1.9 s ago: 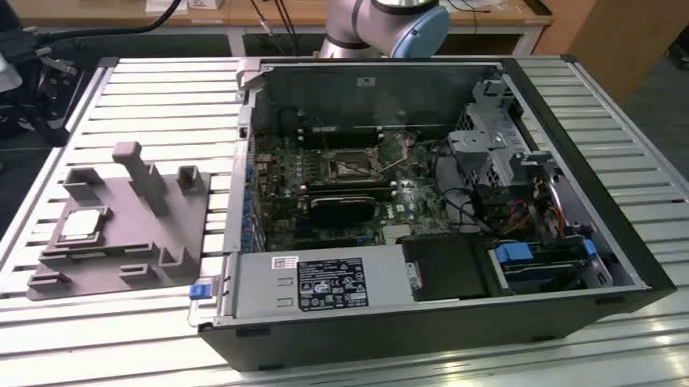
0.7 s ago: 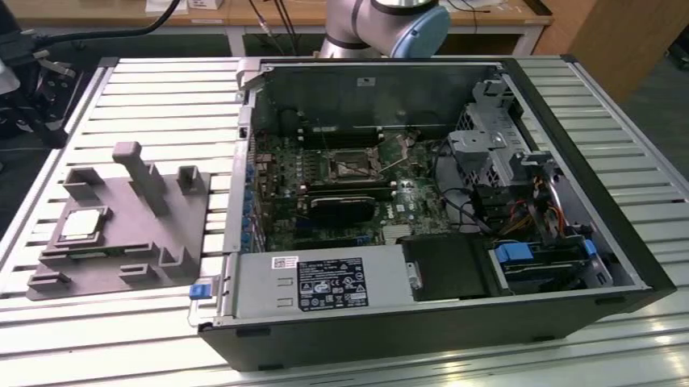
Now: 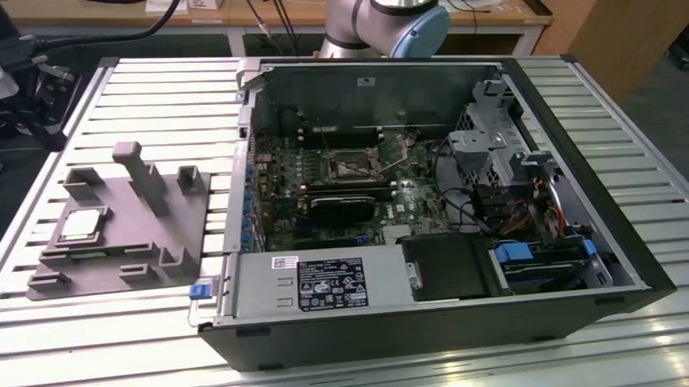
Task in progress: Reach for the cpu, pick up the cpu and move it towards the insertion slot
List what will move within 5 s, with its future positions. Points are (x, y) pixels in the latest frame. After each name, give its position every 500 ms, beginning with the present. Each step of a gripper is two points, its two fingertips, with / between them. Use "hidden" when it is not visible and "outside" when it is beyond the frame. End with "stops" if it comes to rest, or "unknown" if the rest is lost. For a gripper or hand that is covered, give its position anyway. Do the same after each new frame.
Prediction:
gripper: (68, 146)/(68, 146) (69, 148)/(69, 148) (71, 150)/(70, 150) (72, 152)/(71, 152) (74, 154)/(73, 154) (75, 156)/(74, 156) (75, 157)/(75, 157) stops

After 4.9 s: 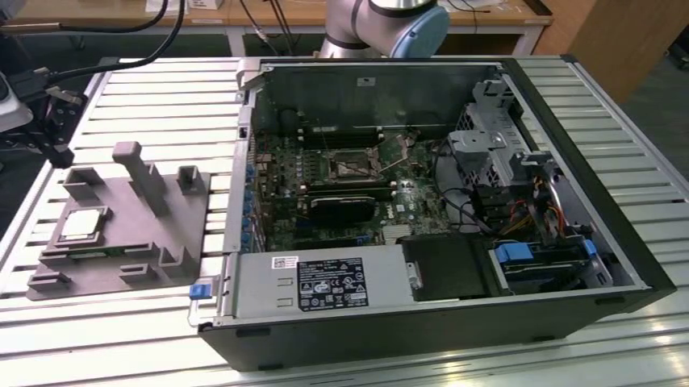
gripper: (76, 163)/(75, 163) (76, 164)/(75, 164) (76, 166)/(76, 166) (77, 169)/(77, 169) (77, 173)/(77, 173) (78, 177)/(77, 177) (79, 181)/(79, 181) (81, 184)/(80, 184) (82, 188)/(82, 188) (85, 192)/(84, 192) (86, 196)/(86, 196)

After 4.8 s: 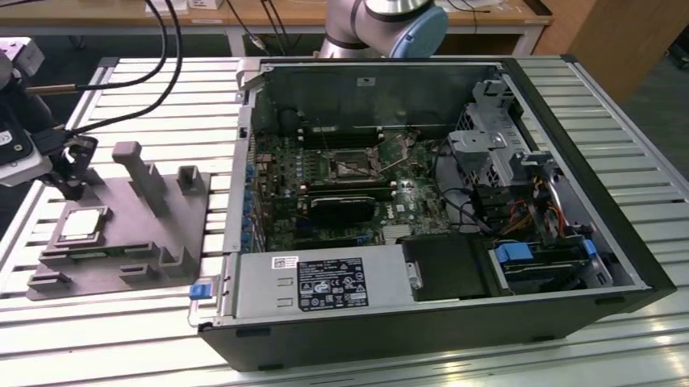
gripper: (86, 194)/(85, 194) (87, 198)/(87, 198) (86, 202)/(85, 202) (84, 206)/(84, 206) (85, 210)/(85, 210) (86, 213)/(86, 213) (87, 217)/(86, 217) (86, 220)/(86, 220) (86, 220)/(86, 220) (86, 220)/(86, 220) (92, 220)/(80, 221)

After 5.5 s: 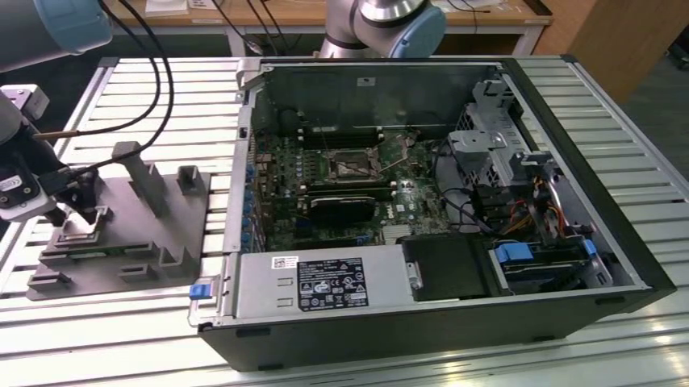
gripper: (98, 219)/(73, 221) (104, 217)/(65, 220) (106, 217)/(62, 221) (108, 220)/(65, 224) stops

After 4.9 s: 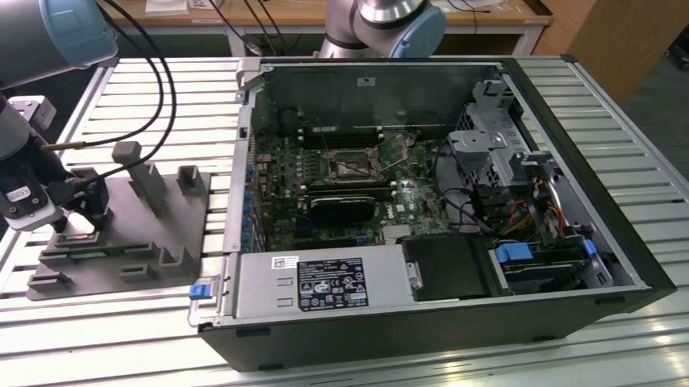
silver square CPU: (82, 224) (81, 223) (81, 223) (81, 223) (79, 222) (78, 221) (77, 220) (74, 218) (71, 215) (68, 212) (64, 208)
gripper: (107, 225)/(75, 227) (109, 224)/(72, 227) (108, 223)/(71, 226) (107, 223)/(73, 226) (106, 224)/(74, 226) (105, 223)/(74, 225) (104, 221)/(72, 223) (102, 219)/(69, 221) (99, 216)/(66, 218) (96, 213)/(63, 215) (95, 211)/(61, 213)

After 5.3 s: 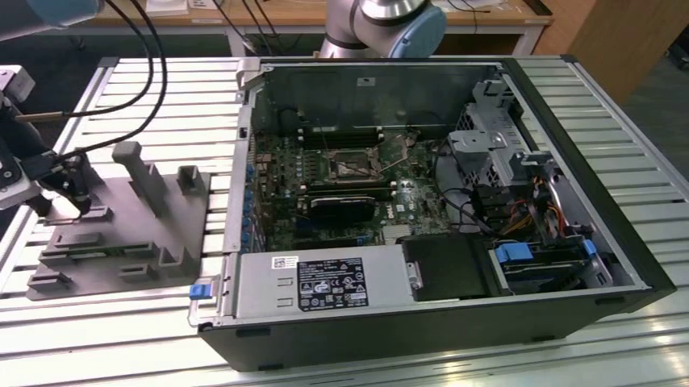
silver square CPU: (62, 206) (59, 204) (55, 200) (51, 196) (47, 192) (44, 189) (40, 186) (36, 182) (30, 177) (25, 172) (19, 167)
gripper: (93, 209)/(59, 211) (89, 205)/(55, 207) (86, 201)/(51, 204) (83, 197)/(48, 200) (79, 193)/(43, 196) (76, 189)/(39, 192) (72, 186)/(36, 188) (69, 182)/(31, 184) (65, 177)/(27, 180) (61, 173)/(22, 175) (56, 167)/(16, 169)

